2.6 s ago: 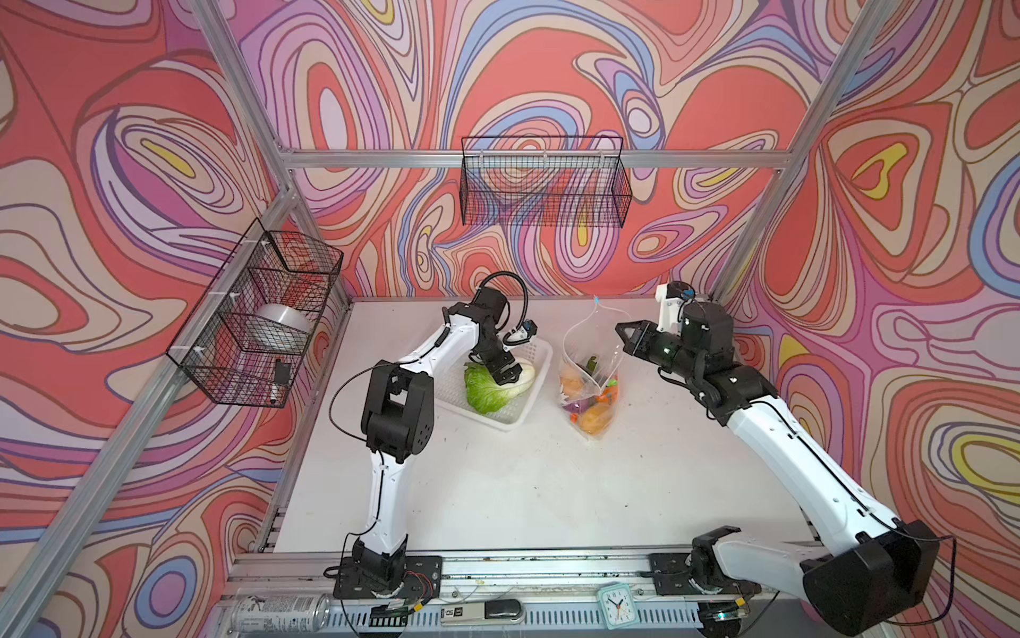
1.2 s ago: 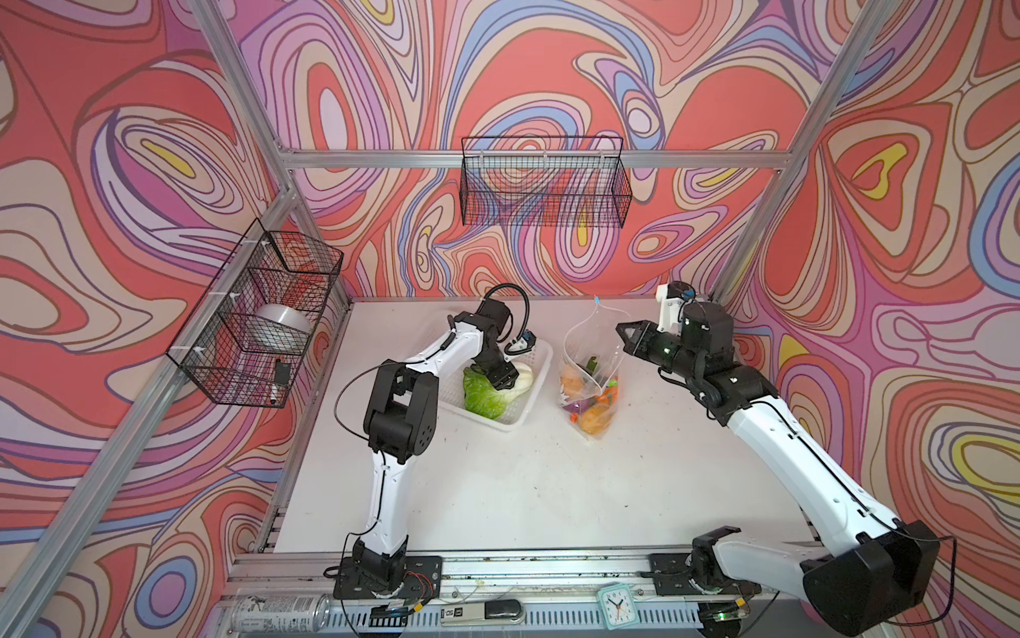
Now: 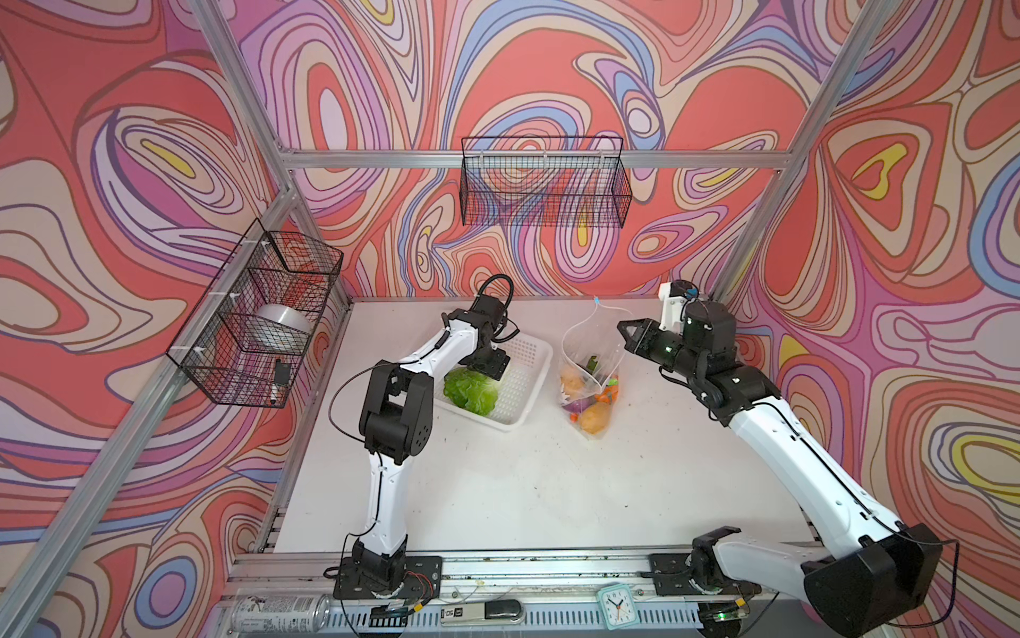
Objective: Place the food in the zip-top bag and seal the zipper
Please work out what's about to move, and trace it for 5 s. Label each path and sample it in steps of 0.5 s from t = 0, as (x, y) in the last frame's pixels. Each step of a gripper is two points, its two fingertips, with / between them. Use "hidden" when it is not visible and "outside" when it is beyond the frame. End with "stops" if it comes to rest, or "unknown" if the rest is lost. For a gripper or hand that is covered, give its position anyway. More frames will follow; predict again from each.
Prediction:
napa cabbage: (475, 384) (475, 386) (472, 385) (472, 361) (527, 320) (564, 307) (578, 316) (581, 319) (584, 307) (585, 303) (584, 313)
robot's left gripper: (474, 363)/(499, 374) (471, 365)/(503, 379) (468, 368)/(492, 380) (468, 339)/(493, 348) (520, 303)/(543, 307) (563, 291)/(581, 291) (575, 307)/(595, 306) (576, 307)/(599, 307) (576, 296)/(598, 293) (577, 294)/(600, 288) (575, 299)/(601, 304)

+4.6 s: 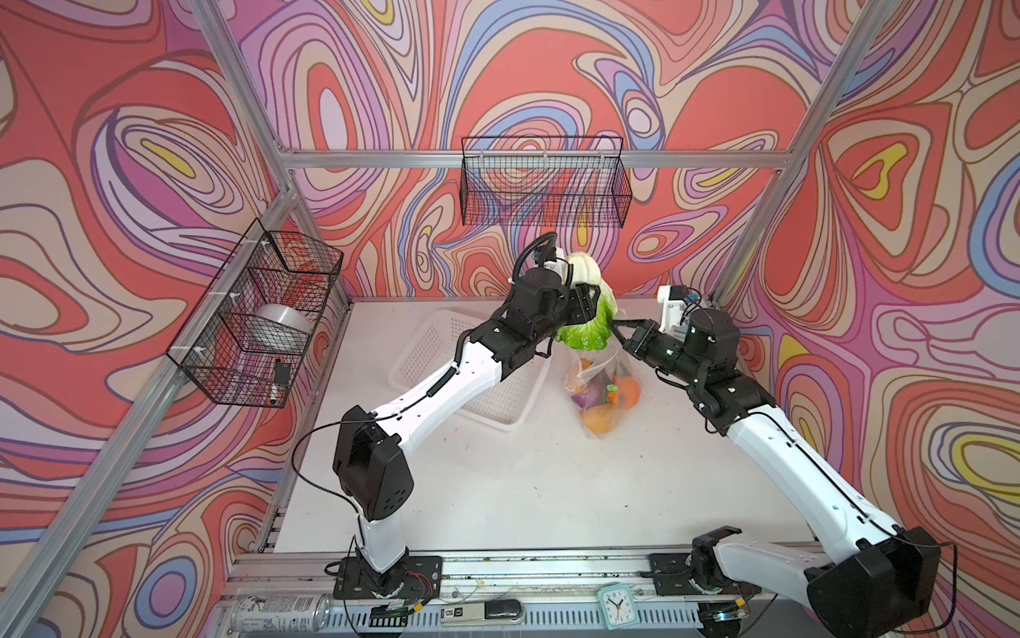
napa cabbage: (585, 303) (584, 314) (577, 314) (568, 304) (560, 292) (571, 313) (562, 324) (572, 325) (584, 321) (586, 338) (582, 325)
robot's left gripper: (577, 293)/(600, 289) (574, 299)/(599, 306) (557, 294)/(583, 307) (556, 280)/(585, 291) (554, 279)/(567, 278) (564, 302)/(570, 300) (552, 310)/(561, 309) (567, 314)/(577, 314) (580, 307)/(591, 306) (577, 328)/(590, 327) (570, 307)/(583, 308)

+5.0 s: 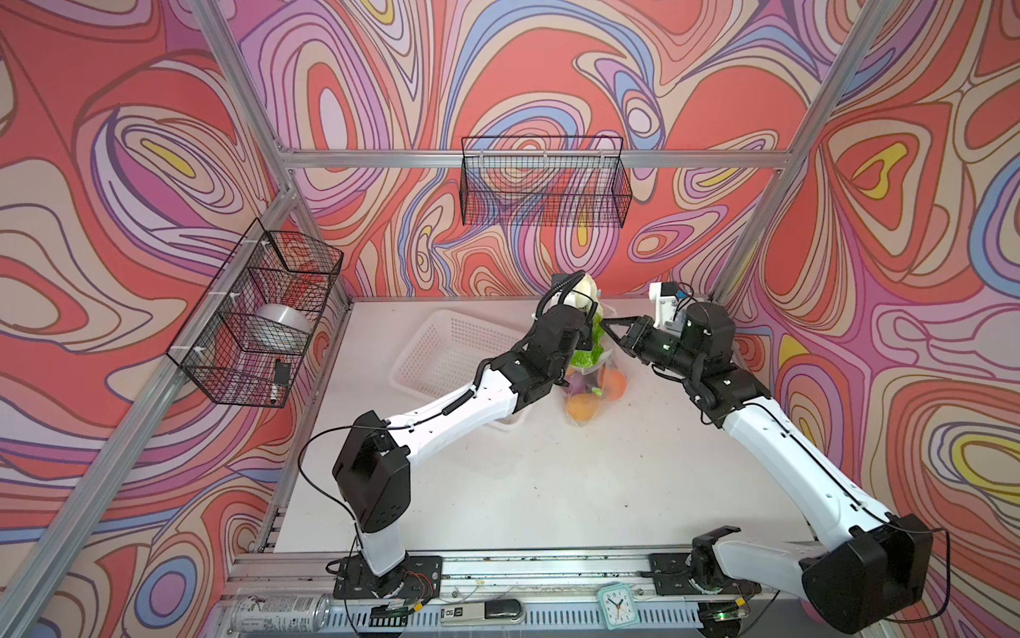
napa cabbage: (582, 324) (585, 317) (585, 311) (588, 328) (592, 335) (594, 337) stops
clear zip-top bag with vegetables: (593, 368) (592, 369) (590, 367) (594, 376) (598, 379) (604, 378) (604, 378) (604, 378) (605, 378) (609, 378) (616, 377)
robot's left gripper: (570, 305)/(583, 306) (572, 297)/(586, 299) (572, 290)/(586, 291) (580, 319)/(593, 321) (586, 317)/(607, 322) (570, 315)/(613, 327) (547, 319)/(585, 325) (547, 350)/(561, 350) (563, 357)/(574, 356) (571, 363)/(581, 361) (578, 362)/(588, 360)

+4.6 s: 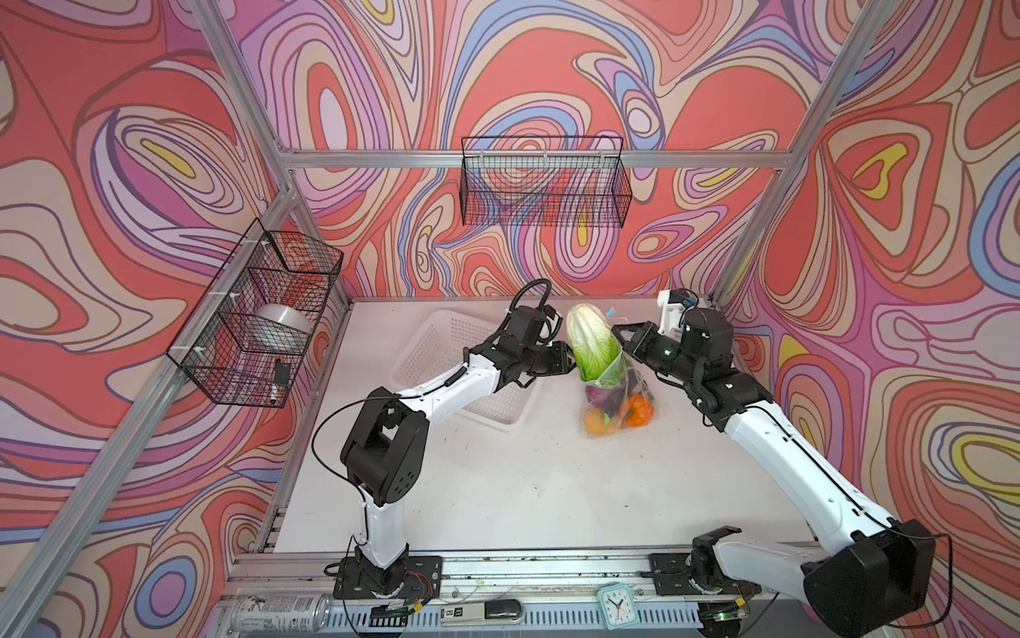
clear zip-top bag with vegetables: (610, 378) (617, 376) (619, 377) (612, 378) (605, 381) (604, 381) (605, 381) (606, 381) (608, 381) (596, 374) (590, 366)
robot's left gripper: (572, 362)/(581, 361) (581, 362)/(588, 361) (589, 359)/(590, 359) (574, 336)/(575, 336) (558, 326)/(559, 326) (552, 368)/(569, 366) (563, 365)/(579, 360) (576, 374)/(584, 371) (585, 367)/(585, 367) (568, 331)/(568, 331) (561, 328)/(562, 328)

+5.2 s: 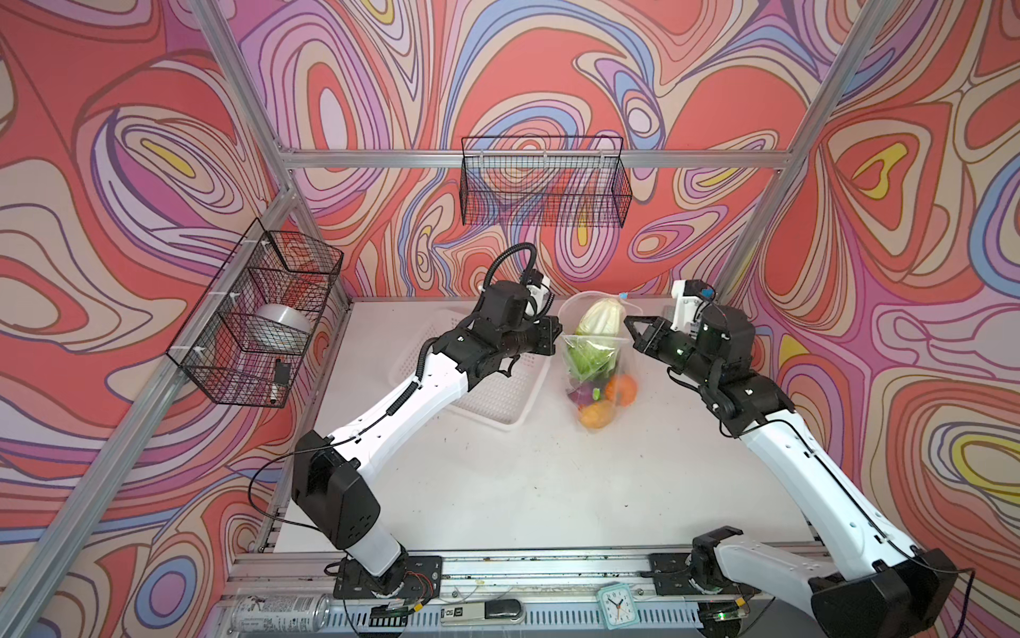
napa cabbage: (596, 340) (601, 355) (607, 370) (603, 376) (600, 380) (598, 384) (591, 382) (590, 380) (593, 377) (592, 375) (578, 377)
clear zip-top bag with vegetables: (598, 362) (601, 372) (605, 382) (603, 387) (602, 390) (602, 391) (598, 388) (597, 384) (599, 383) (597, 379) (579, 381)
robot's left gripper: (560, 328)/(560, 328) (585, 362)/(585, 362) (613, 375)/(614, 375) (613, 373)/(613, 374) (602, 387)/(603, 387) (601, 382)/(608, 384) (510, 321)/(535, 326) (526, 342)/(537, 341) (557, 343)/(565, 344) (562, 339)/(563, 339) (562, 333)/(563, 334)
robot's right gripper: (627, 319)/(627, 319) (620, 327)/(620, 327) (606, 314)/(606, 314) (606, 300)/(622, 302) (578, 327)/(605, 328) (589, 345)/(590, 345) (584, 342)/(584, 342) (597, 333)/(597, 333) (596, 331)/(596, 331) (600, 326)/(600, 326) (599, 315)/(616, 314)

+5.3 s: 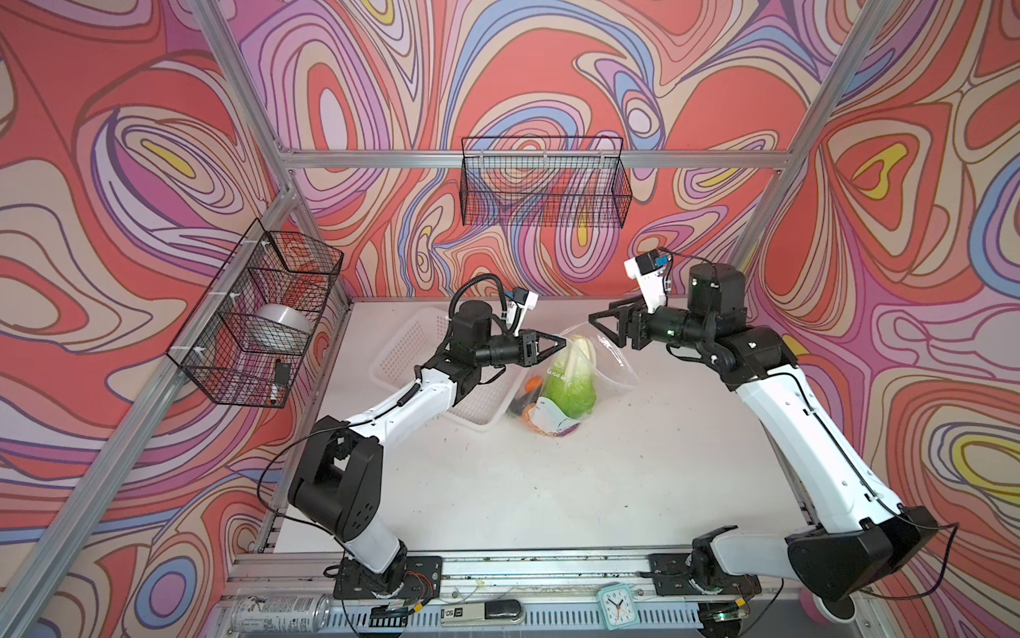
robot's left gripper: (564, 344)/(565, 344) (565, 345)/(566, 345) (559, 341)/(568, 343) (532, 316)/(537, 318) (550, 329)/(555, 331) (565, 335)/(568, 336) (569, 335)/(569, 335) (564, 335)/(564, 336) stops
robot's right gripper: (590, 318)/(608, 308) (566, 343)/(579, 333) (572, 349)/(573, 348) (572, 346)/(572, 346) (571, 345)/(571, 345) (572, 344)/(572, 344) (575, 345)/(577, 344) (575, 321)/(585, 309) (561, 330)/(567, 321) stops

